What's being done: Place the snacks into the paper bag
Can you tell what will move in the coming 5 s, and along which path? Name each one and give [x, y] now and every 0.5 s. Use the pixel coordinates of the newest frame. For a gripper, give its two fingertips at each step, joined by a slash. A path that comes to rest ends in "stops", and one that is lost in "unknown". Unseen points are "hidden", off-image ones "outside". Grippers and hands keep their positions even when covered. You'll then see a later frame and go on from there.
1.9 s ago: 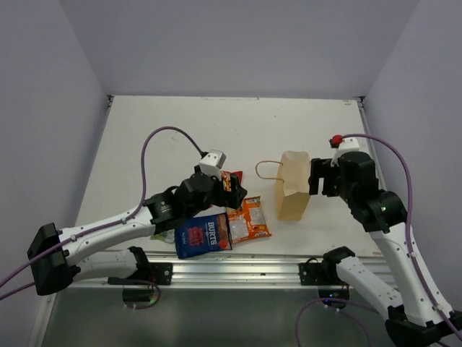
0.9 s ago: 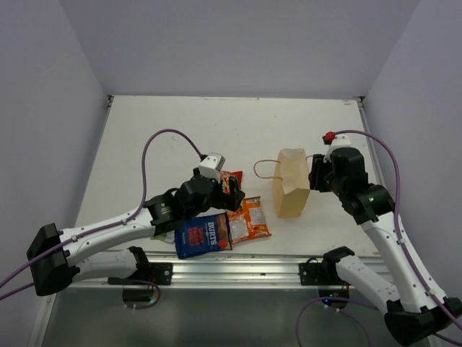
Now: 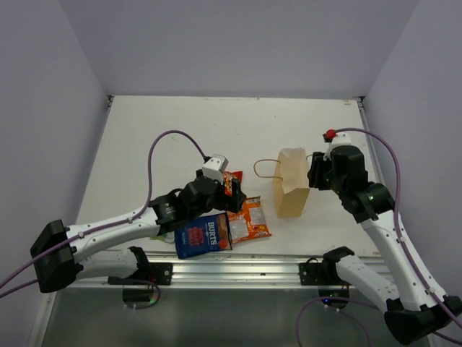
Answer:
orange snack packet: [248, 220] [248, 220] [248, 220] [250, 220] [252, 220] [254, 208] [282, 175] [299, 146] hidden hidden hidden
robot's left gripper: [222, 189]/[245, 196] [221, 189]/[245, 196] [218, 201]/[241, 204] [229, 208]/[249, 211] [242, 208]/[242, 208] [251, 199]/[251, 199] [277, 157]/[277, 157] [297, 134]/[297, 134] [302, 135]/[302, 135] [304, 146]/[304, 146] [288, 145]/[311, 150]
robot's right gripper: [309, 173]/[319, 173] [311, 175]/[311, 175] [312, 175]/[313, 175] [312, 176]/[313, 176] [312, 178]/[312, 178] stops

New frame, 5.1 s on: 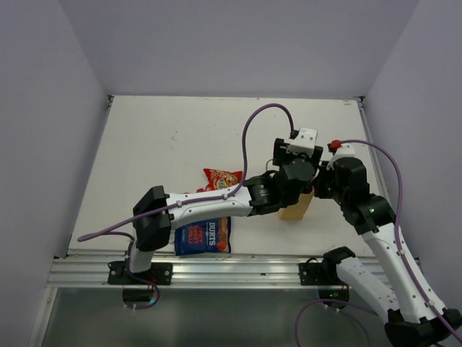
blue Burts crisp packet: [203, 235] [203, 235] [203, 235] [203, 235] [210, 233] hidden [283, 167] [294, 157] [297, 161] [299, 159] [297, 165]
robot's left gripper: [289, 146]/[312, 151] [275, 152]/[301, 158] [207, 176]/[231, 178] [199, 227]/[221, 232] [217, 231]/[224, 233] [234, 222]/[235, 222] [284, 166]/[284, 166] [301, 151]/[301, 151] [299, 162]/[299, 162] [303, 162]/[303, 162] [301, 168]/[301, 168]

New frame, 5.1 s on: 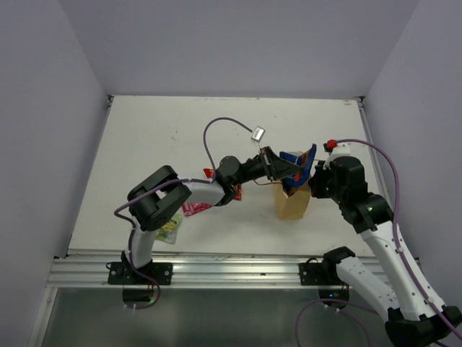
robot's left gripper: [303, 169]/[303, 169] [305, 165]/[308, 168] [300, 163]/[306, 164] [288, 144]/[299, 145] [263, 144]/[277, 146] [294, 155]/[308, 161] [291, 170]/[303, 175] [284, 165]/[296, 170] [214, 146]/[233, 147] [202, 181]/[224, 183] [214, 177]/[220, 178]

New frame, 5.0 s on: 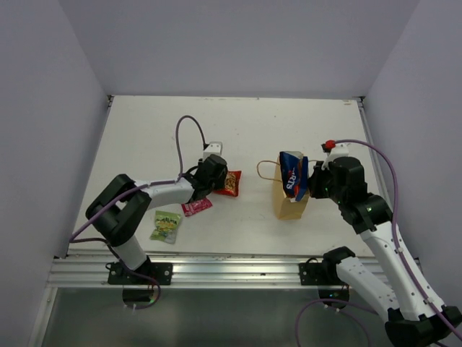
red snack packet: [224, 182] [229, 161] [284, 158] [301, 165] [302, 176] [300, 182] [301, 181] [299, 181] [294, 180] [290, 179] [289, 179]
robot's left gripper: [211, 178]/[221, 178] [226, 154]/[226, 154] [287, 132]/[287, 132] [304, 158]/[304, 158] [302, 168]/[302, 168] [290, 176]/[290, 176] [291, 178]/[291, 178] [290, 180]/[291, 181] [259, 138]/[274, 145] [188, 191]/[214, 190] [184, 205]/[208, 202]

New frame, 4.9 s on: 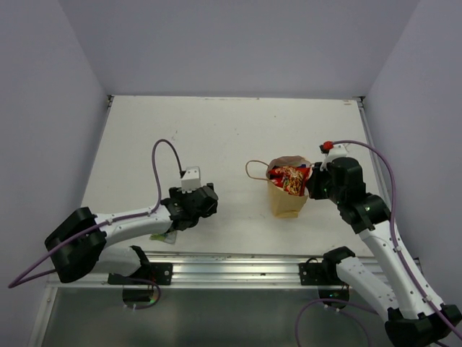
small pink packet: hidden hidden [216, 178] [262, 160] [301, 177] [301, 177] [295, 180] [290, 184] stops
robot's left gripper: [184, 203]/[209, 201] [189, 200]/[208, 197] [201, 197]/[201, 197] [280, 156]/[280, 156] [301, 188]/[301, 189] [299, 182]/[303, 184] [255, 182]/[271, 187] [203, 183]/[225, 180] [164, 230]/[182, 220] [161, 234]/[180, 220] [165, 230]/[168, 228]

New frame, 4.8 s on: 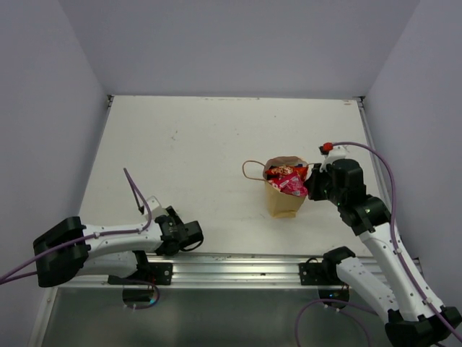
small green packet: hidden hidden [276, 162] [300, 164] [298, 164] [294, 166] [291, 171] [286, 172] [284, 173] stops
robot's left gripper: [158, 235]/[174, 224] [171, 224]/[171, 224] [269, 175]/[270, 175] [308, 173]/[308, 173] [291, 174]/[291, 174] [287, 175]/[287, 175] [272, 175]/[296, 187] [264, 160]/[292, 172] [247, 184]/[274, 191] [237, 174]/[266, 179] [239, 177]/[268, 183]

